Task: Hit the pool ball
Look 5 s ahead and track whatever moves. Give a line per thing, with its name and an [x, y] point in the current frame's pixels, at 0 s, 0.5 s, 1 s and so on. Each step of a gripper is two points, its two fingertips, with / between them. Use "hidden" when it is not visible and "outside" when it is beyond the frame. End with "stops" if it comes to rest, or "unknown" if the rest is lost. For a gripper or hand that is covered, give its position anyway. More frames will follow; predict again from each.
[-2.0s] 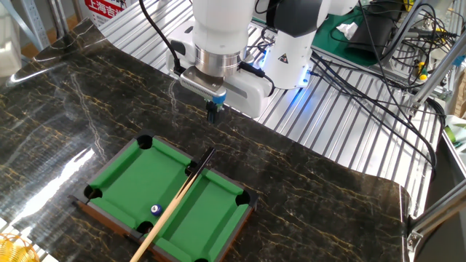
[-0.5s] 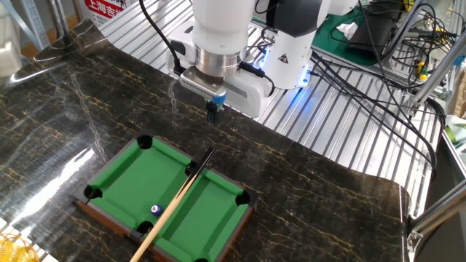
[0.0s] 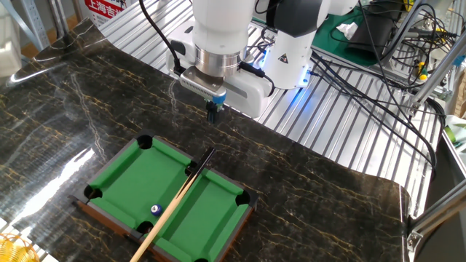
gripper: [213, 121]/[213, 121] [213, 121]/[213, 121] [212, 120]/[212, 120] [215, 122]/[215, 122] [216, 130]/[216, 130] [207, 145]/[207, 145] [202, 157]/[202, 157] [200, 159]/[200, 159] [201, 159]/[201, 159] [203, 158]/[203, 158] [205, 158]/[205, 158]

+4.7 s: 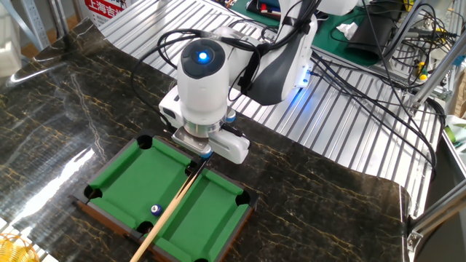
gripper: [204, 158]/[204, 158] [205, 158]/[205, 158] [205, 158]/[205, 158] [206, 158]/[206, 158] [206, 158]/[206, 158] [206, 158]/[206, 158] [206, 158]/[206, 158] [191, 150]/[220, 166] stops

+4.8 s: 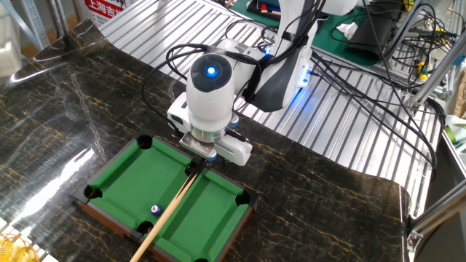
wooden pool cue with black handle: [172, 207] [172, 207] [172, 207] [172, 207] [171, 207] [171, 207] [171, 207] [171, 206] [169, 205] [170, 196] [172, 185]
gripper: [195, 151]/[222, 166] [195, 152]/[222, 167] [194, 152]/[221, 167] [194, 152]/[221, 167] [194, 152]/[221, 167] [194, 152]/[221, 167] [194, 152]/[221, 167] [204, 159]/[210, 162] [206, 152]/[211, 155] [207, 144]/[212, 146] [208, 130]/[213, 133]

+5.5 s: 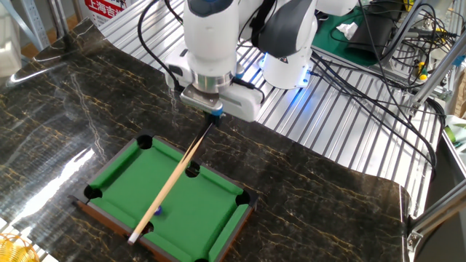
wooden pool cue with black handle: [174, 179] [179, 172] [190, 159] [199, 149] [198, 150] [197, 151] [197, 151] [200, 145] [205, 133] [203, 133] [200, 136]
gripper: [211, 122]/[216, 124] [213, 116]/[218, 118] [222, 104]/[227, 106] [233, 93]/[238, 96] [230, 96]/[235, 99] [229, 99]/[234, 101] [229, 100]/[234, 102] [231, 96]/[236, 99] [234, 85]/[239, 88] [229, 87]/[234, 89] [227, 90]/[232, 92]

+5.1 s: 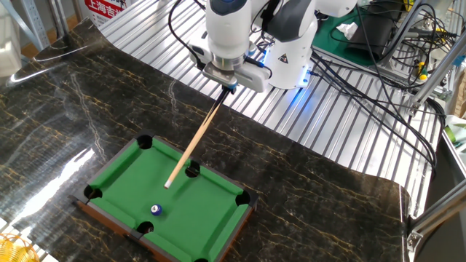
wooden pool cue with black handle: [199, 136] [200, 138] [200, 139] [200, 141] [199, 143] [199, 145] [200, 147] stops
gripper: [227, 90]/[232, 92] [229, 93]/[234, 96] [229, 97]/[233, 100] [229, 98]/[233, 100] [228, 100]/[233, 102] [228, 101]/[233, 103] [228, 103]/[233, 105] [229, 105]/[234, 107] stops

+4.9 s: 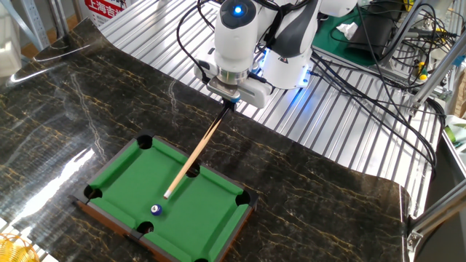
wooden pool cue with black handle: [200, 149] [199, 151] [198, 152] [197, 153] [197, 154] [197, 154] [192, 163] [182, 177] [189, 170] [190, 165] [188, 163]
blue pool ball: [157, 210] [157, 210] [157, 210] [157, 210] [157, 210] [157, 210] [150, 218] [145, 230] stops
gripper: [228, 107]/[233, 109] [228, 108]/[232, 110] [226, 110]/[231, 112] [226, 111]/[230, 113] [225, 111]/[230, 114] [225, 112]/[230, 114] [222, 118]/[227, 120] [215, 127]/[219, 129] [216, 127]/[220, 129] [220, 122]/[225, 124] [221, 115]/[226, 117]

